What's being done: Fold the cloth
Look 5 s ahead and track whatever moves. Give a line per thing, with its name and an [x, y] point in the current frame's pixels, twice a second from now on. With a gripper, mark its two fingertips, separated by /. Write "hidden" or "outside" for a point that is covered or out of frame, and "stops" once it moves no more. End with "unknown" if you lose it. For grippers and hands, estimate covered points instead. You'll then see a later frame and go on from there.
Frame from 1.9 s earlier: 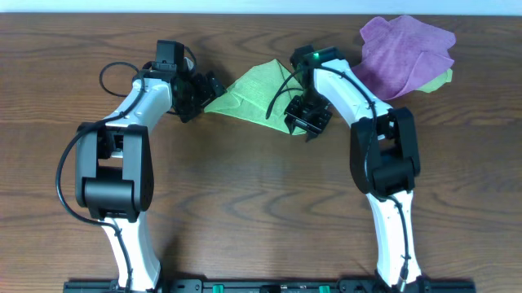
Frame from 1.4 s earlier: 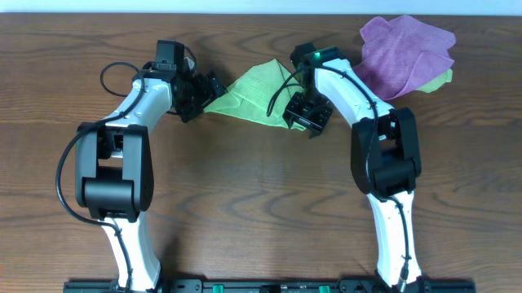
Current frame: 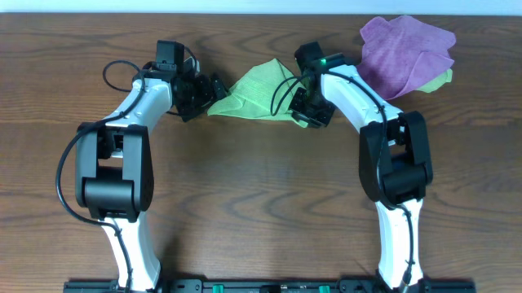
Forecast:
green cloth: [265, 94] [265, 94] [266, 94] [268, 96] [263, 103] [264, 113] [264, 91] [264, 71] [263, 52] [264, 38] [260, 59]
robot's left gripper: [204, 109]/[230, 93] [207, 109]/[235, 98] [217, 114]/[233, 111] [219, 117]/[220, 117] [207, 112]/[208, 112] [205, 107]/[206, 107] [204, 91]/[204, 91] [203, 63]/[204, 63] [201, 38]/[201, 38] [198, 26]/[199, 25] [198, 67]/[199, 66]
robot's right gripper: [302, 122]/[306, 124] [303, 122]/[303, 122] [304, 124]/[304, 124] [308, 129]/[308, 129] [316, 111]/[316, 111] [311, 113]/[311, 113] [311, 82]/[311, 82] [314, 41]/[314, 41] [310, 16]/[310, 16] [313, 3]/[313, 3] [312, 47]/[312, 47]

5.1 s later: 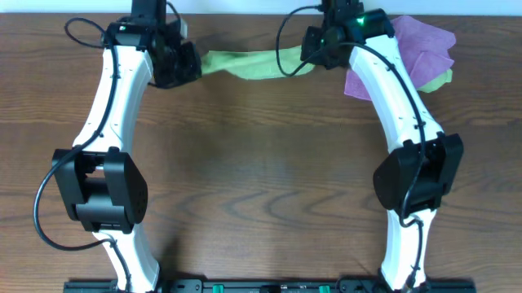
green cloth: [259, 63] [255, 77] [256, 91] [257, 106] [261, 125] [262, 139] [260, 146] [260, 151] stops
robot's left gripper: [198, 76]/[199, 76] [197, 111]/[198, 110] [199, 135]/[199, 134] [201, 141]/[201, 141] [210, 166]/[210, 166] [210, 196]/[211, 196] [197, 191]/[207, 188] [187, 188]/[202, 183] [188, 201]/[209, 191] [189, 209]/[217, 191] [191, 203]/[215, 180]
robot's right gripper: [313, 55]/[313, 55] [312, 88]/[312, 88] [311, 104]/[311, 104] [312, 119]/[312, 119] [314, 151]/[314, 151] [315, 173]/[315, 173] [303, 176]/[324, 179] [307, 177]/[341, 184] [304, 187]/[336, 197] [311, 181]/[339, 194] [307, 180]/[333, 193]

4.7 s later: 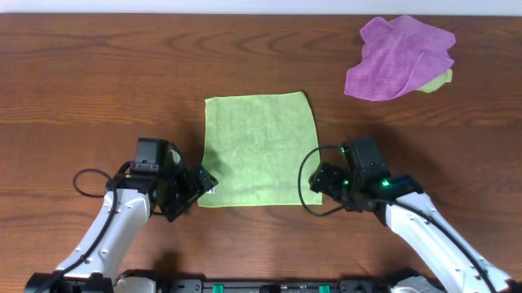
green cloth: [260, 151] [260, 151] [260, 152] [261, 152] [262, 153] [264, 155] [267, 158] [268, 151] [268, 142] [268, 132] [268, 128]
robot's left gripper: [191, 203]/[217, 182] [192, 202]/[215, 178] [199, 192]/[219, 169] [205, 198]/[220, 182] [211, 196]/[212, 195] [215, 194]/[215, 193] [219, 196]/[219, 196] [212, 197]/[213, 196] [208, 162]/[209, 162] [210, 136]/[210, 135] [211, 117]/[211, 117]
robot's right gripper: [311, 179]/[338, 193] [306, 181]/[332, 194] [306, 185]/[330, 198] [304, 189]/[327, 202] [303, 187]/[324, 200] [311, 195]/[311, 195] [314, 202]/[314, 202] [317, 191]/[317, 191] [320, 164]/[320, 164] [320, 131]/[320, 131] [316, 111]/[316, 111]

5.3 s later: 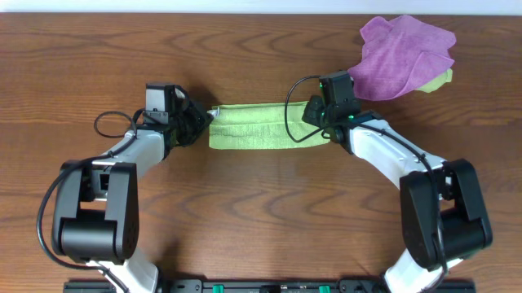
robot's left gripper: [211, 117]/[211, 117] [210, 120]/[210, 120] [211, 119]/[212, 117] [207, 114]/[215, 107] [188, 114]/[199, 103] [214, 114]/[225, 103] [227, 117]/[227, 117] [232, 119]/[232, 119] stops
robot's right gripper: [315, 108]/[315, 108] [314, 114]/[314, 114] [316, 119]/[318, 119] [311, 114]/[331, 122] [317, 114]/[341, 124] [324, 131]/[345, 143] [322, 128]/[350, 145] [320, 129]/[351, 151] [314, 132]/[342, 153] [312, 127]/[337, 148] [313, 128]/[335, 147]

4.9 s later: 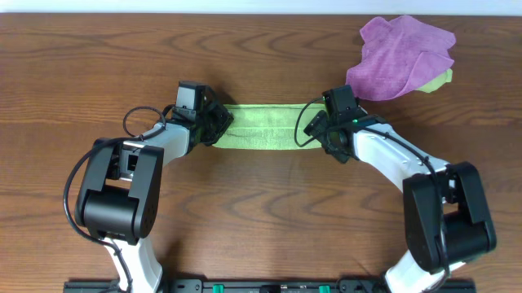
green cloth: [271, 127] [271, 128] [271, 127] [261, 128] [254, 123] [250, 122] [245, 120] [245, 121] stops
robot's left gripper: [232, 120]/[232, 120] [232, 122]/[232, 122] [232, 122]/[232, 122] [232, 122]/[232, 122] [232, 122]/[232, 122] [231, 122]/[232, 122] [232, 121]/[232, 121] [231, 121]/[232, 121] [231, 121]/[231, 120] [228, 117]/[229, 116] [216, 108]/[216, 108]
robot's right gripper: [313, 128]/[335, 147] [314, 127]/[331, 142] [321, 128]/[321, 128] [302, 117]/[302, 117] [276, 108]/[276, 108] [261, 105]/[261, 105] [253, 102]/[253, 102] [246, 106]/[246, 106] [246, 108]/[246, 108] [246, 108]/[246, 108] [243, 104]/[243, 104]

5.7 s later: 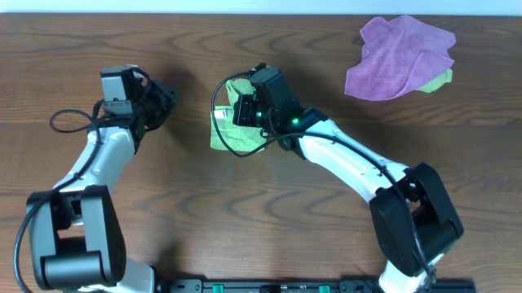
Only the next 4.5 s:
robot's left gripper: [175, 92]/[175, 92] [170, 91]/[170, 91] [154, 87]/[154, 86] [153, 87]/[153, 86] [151, 87]/[152, 86] [151, 87]/[152, 86] [150, 95]/[159, 80] [153, 108]/[166, 86] [163, 118]/[178, 96] [178, 131]/[197, 106]
robot's right gripper: [235, 106]/[235, 106] [230, 107]/[230, 107] [221, 119]/[221, 119] [218, 122]/[223, 122] [211, 126]/[222, 126] [211, 130]/[228, 129] [240, 124]/[274, 122] [271, 139]/[309, 132] [316, 176]/[357, 177] [327, 177]/[368, 182]

